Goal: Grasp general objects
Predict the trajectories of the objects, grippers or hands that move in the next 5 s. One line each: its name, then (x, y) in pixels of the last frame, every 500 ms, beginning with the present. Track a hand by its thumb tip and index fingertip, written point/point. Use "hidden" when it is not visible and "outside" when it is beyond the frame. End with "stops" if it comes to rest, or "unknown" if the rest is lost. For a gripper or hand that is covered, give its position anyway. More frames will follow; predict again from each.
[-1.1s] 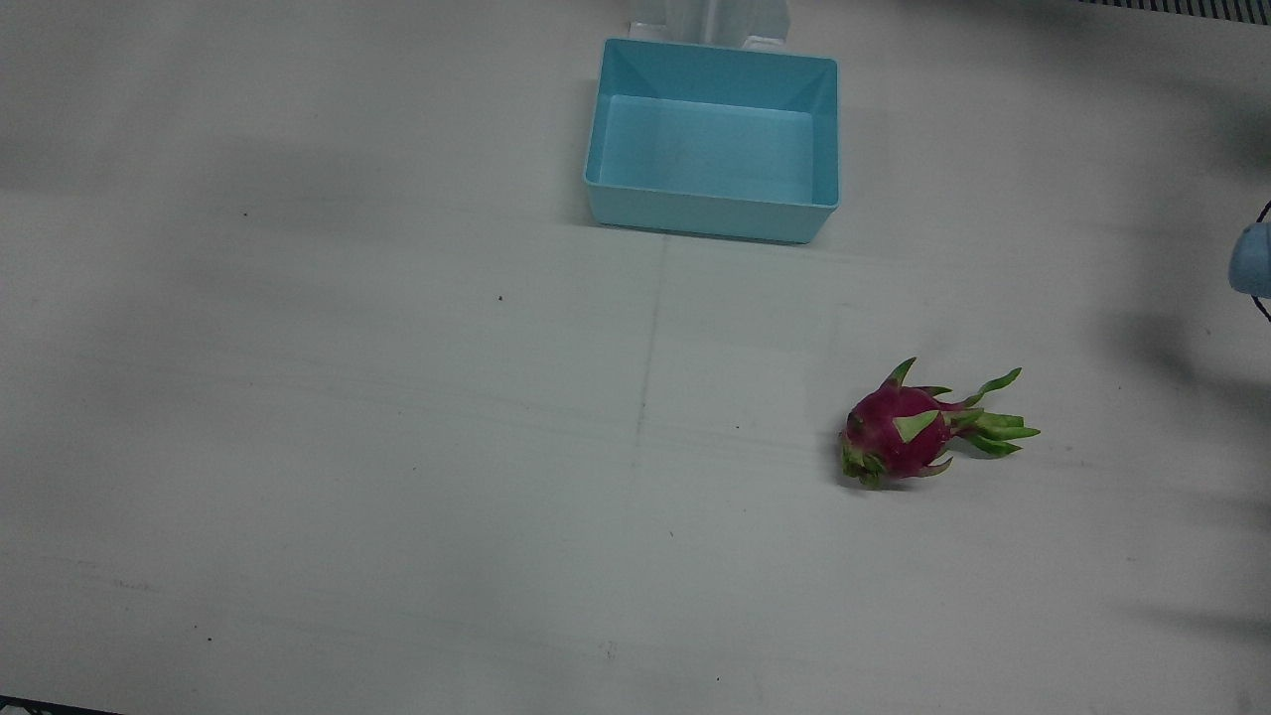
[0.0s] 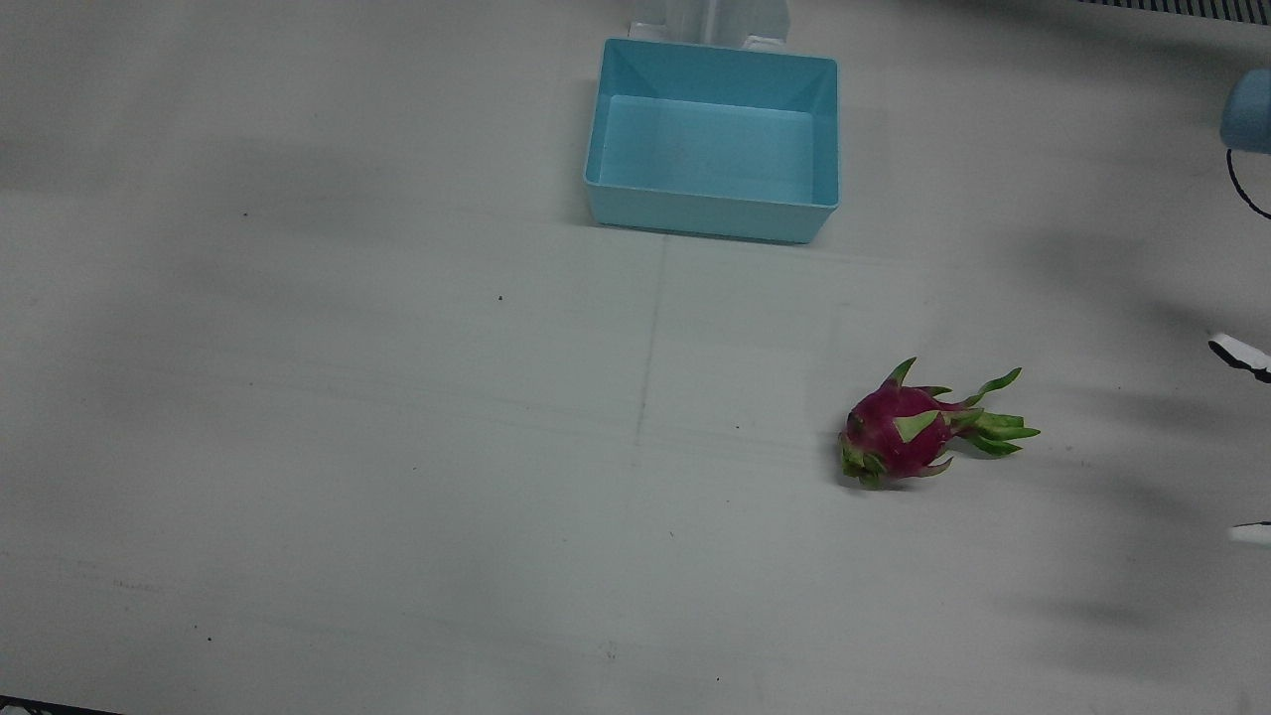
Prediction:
pink dragon fruit: (914, 429) (914, 429) (914, 429) (913, 429) (913, 429) (912, 429) (913, 426) (916, 422) (899, 393) (848, 324) (799, 249)
white five-fingered robot hand: (1211, 340)/(1231, 532) (1072, 345)/(1083, 513) (983, 352)/(997, 508) (931, 357)/(951, 508) (901, 356)/(922, 501) (870, 354)/(892, 493) (867, 357)/(895, 482) (875, 362)/(910, 470) (863, 339)/(897, 439) (819, 269)/(835, 374) (775, 196)/(772, 296)

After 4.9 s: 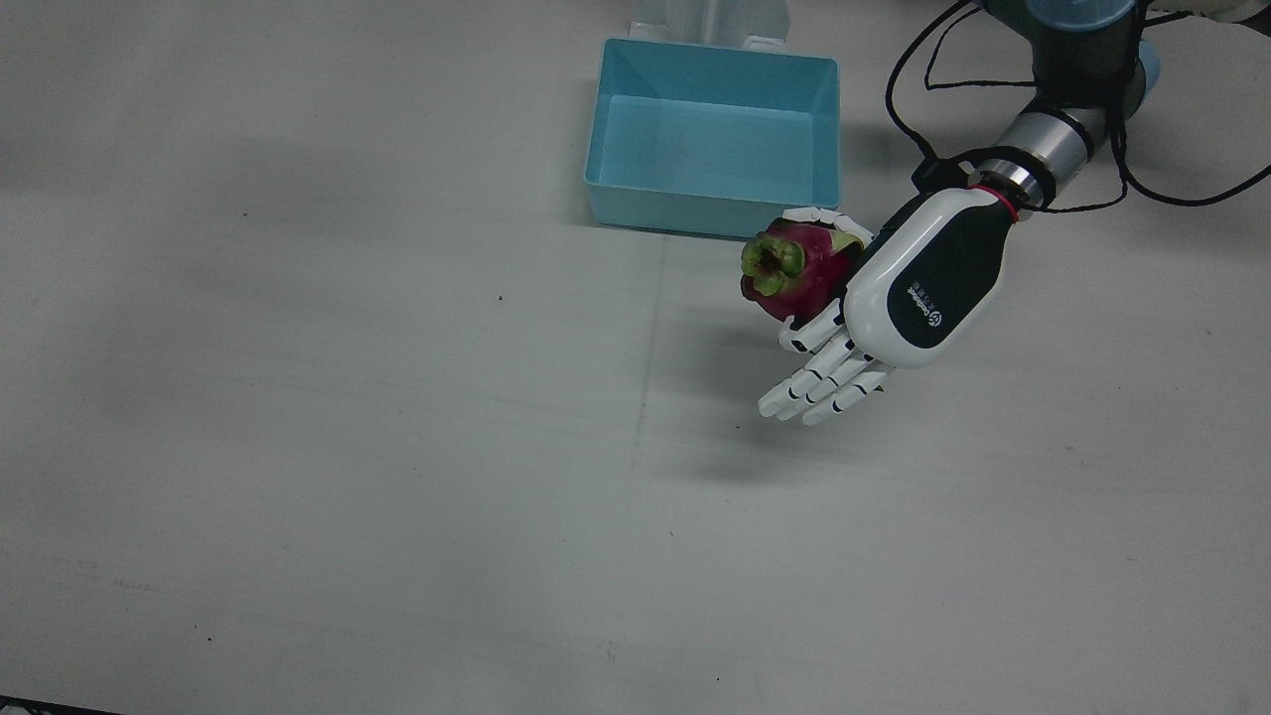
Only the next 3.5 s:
pink dragon fruit: (808, 270) (767, 175) (725, 81) (710, 58) (708, 73) (706, 89) (728, 124) (761, 167)
white five-fingered robot hand: (784, 214)/(786, 324) (742, 128)/(721, 198) (700, 42)/(656, 72) (692, 12)/(642, 24) (703, 13)/(655, 18) (714, 14)/(668, 12) (782, 53)/(714, 98) (872, 109)/(774, 221)

